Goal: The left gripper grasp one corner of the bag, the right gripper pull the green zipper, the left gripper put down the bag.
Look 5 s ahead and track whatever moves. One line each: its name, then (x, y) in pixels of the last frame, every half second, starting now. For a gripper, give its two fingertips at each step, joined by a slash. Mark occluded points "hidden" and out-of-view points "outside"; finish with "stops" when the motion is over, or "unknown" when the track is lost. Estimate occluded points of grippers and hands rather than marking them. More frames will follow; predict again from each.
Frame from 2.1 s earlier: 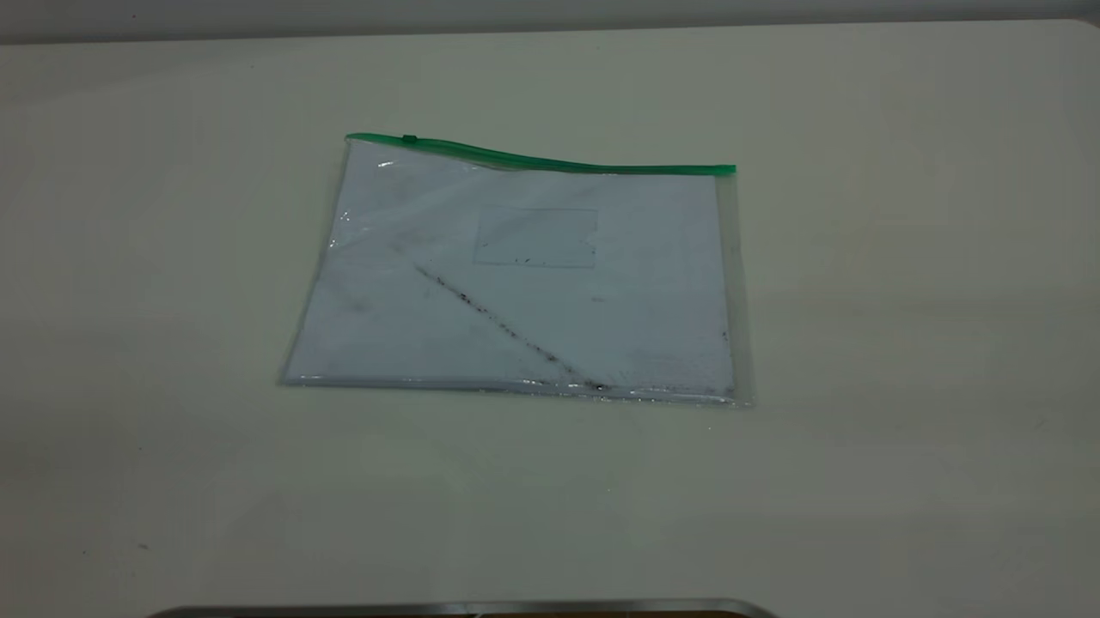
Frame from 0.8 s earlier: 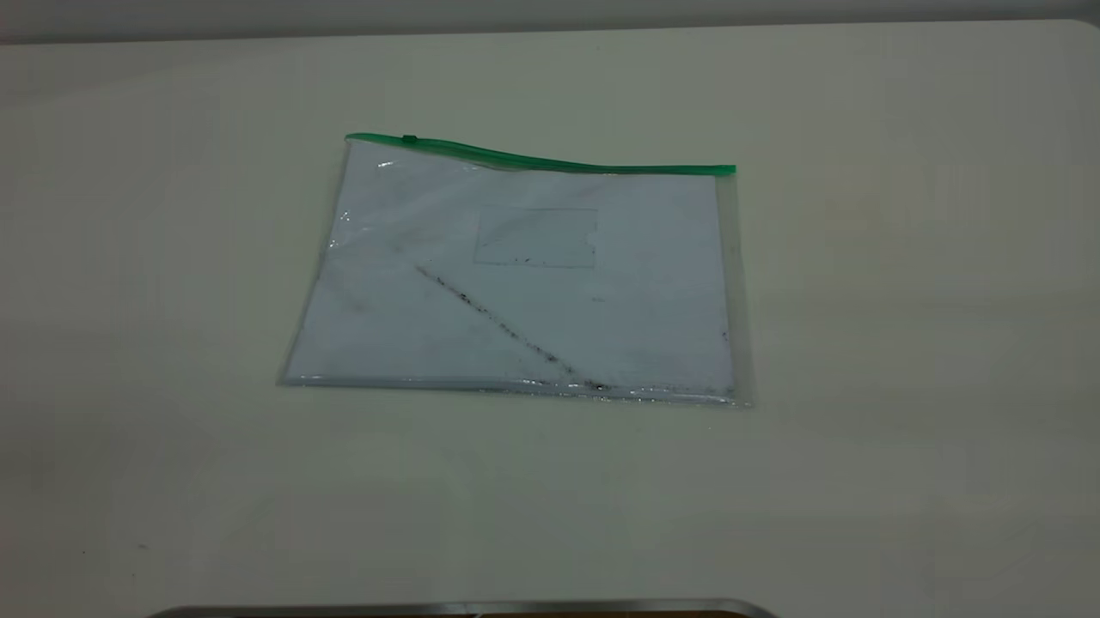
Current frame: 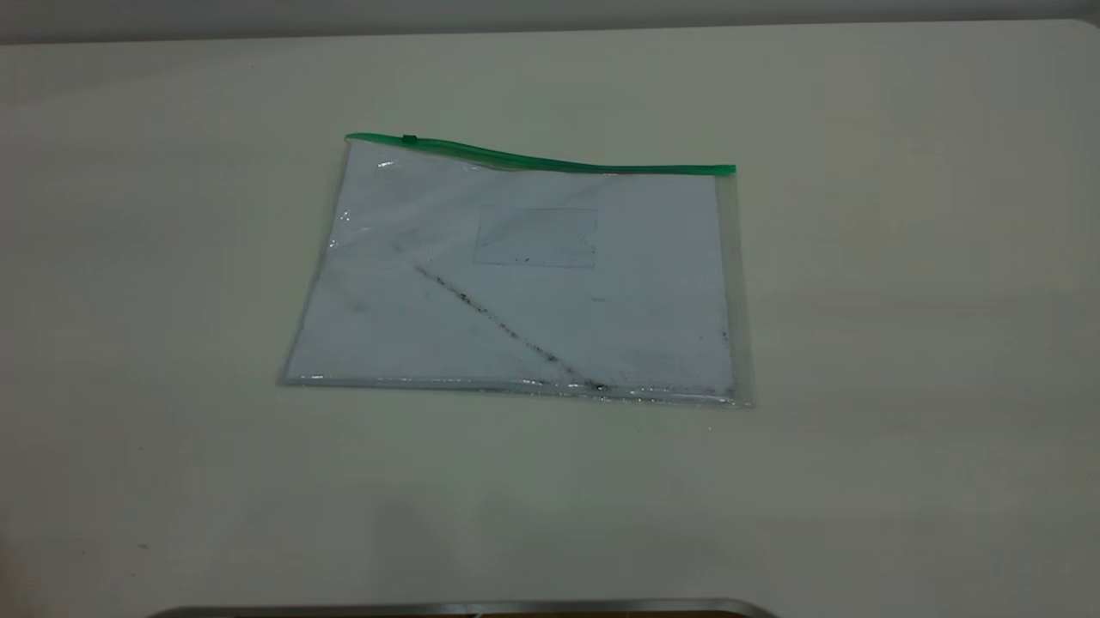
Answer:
clear document bag with green zipper: (526, 275) (526, 275) (526, 275) (526, 275) (526, 275) (526, 275) (527, 274) (531, 232) (535, 187) (555, 193) (580, 227)
robot's left gripper: outside outside outside (177, 49)/(247, 47) (291, 105)/(346, 99) (302, 152)/(351, 140) (355, 174)/(396, 162) (381, 188)/(396, 184) (412, 82)/(412, 84) outside (567, 62)/(565, 66)

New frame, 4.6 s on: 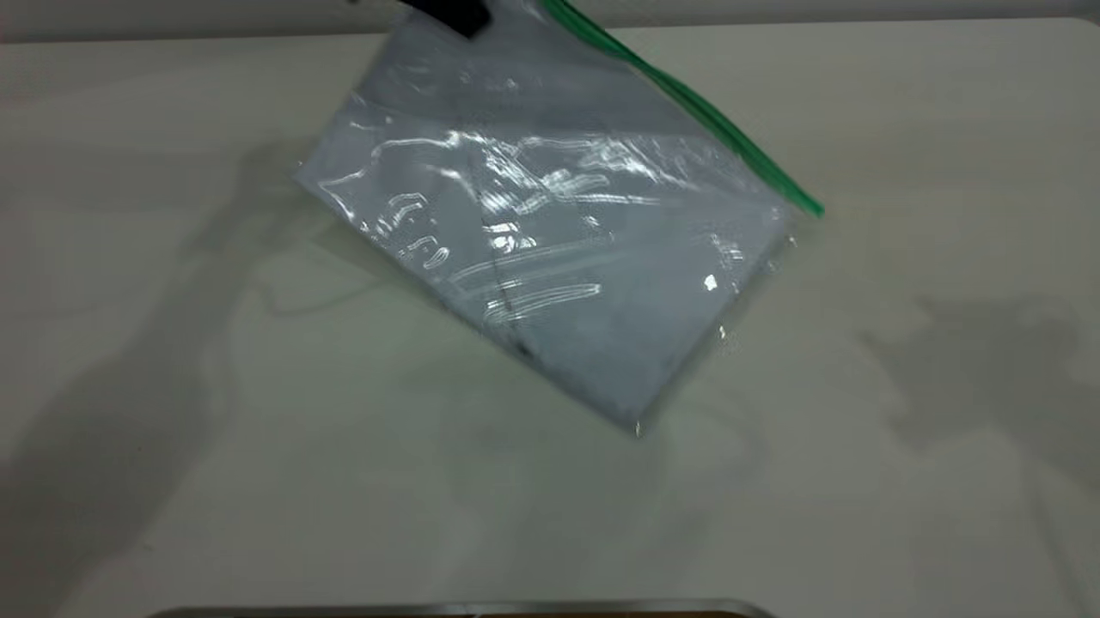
clear document bag with green zipper: (560, 197) (584, 235) (608, 272) (612, 324) (629, 340) (639, 348) (639, 348) (639, 348) (639, 348) (634, 327) (625, 296)
robot's left gripper: (482, 20)/(481, 23) (576, 68)/(573, 72) (577, 71)/(574, 75) (583, 124)/(581, 128) (613, 130)/(610, 134) (634, 136)/(632, 141) (635, 135)/(632, 140) (635, 135)/(632, 140) (635, 136)/(632, 140) (631, 123)/(629, 127) (614, 90)/(612, 94)
robot's right gripper: outside outside (713, 44)/(750, 21) (669, 80)/(705, 57) (667, 77)/(702, 54) (664, 106)/(698, 88) (665, 131)/(688, 120) (664, 126)/(677, 120) (669, 123)/(672, 122) (676, 124)/(680, 123) (693, 124)/(697, 122)

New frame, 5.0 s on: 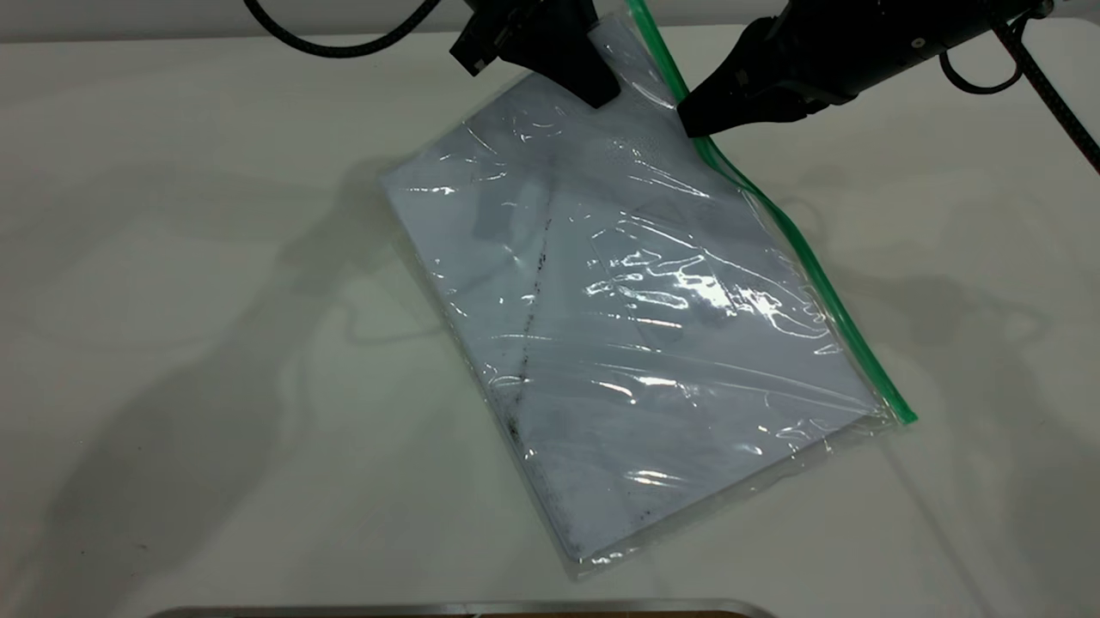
clear document bag with green zipper: (626, 297) (619, 286) (613, 276) (607, 271) (596, 262) (584, 254) (569, 245) (556, 248) (560, 290) stops
robot's left gripper: (615, 91)/(613, 95) (599, 78)/(597, 82) (592, 72)/(590, 76) (572, 64)/(570, 68) (557, 58)/(555, 62) (520, 50)/(518, 54) (513, 50)/(512, 54) (504, 38)/(500, 55) outside/(465, 5) outside outside
robot's right gripper: (691, 123)/(694, 122) (714, 133)/(718, 131) (744, 168)/(748, 166) (777, 224)/(781, 222) (823, 307)/(827, 305) (845, 328)/(849, 326) (830, 320)/(843, 317) (809, 311)/(851, 299) (801, 202)/(849, 183) outside outside

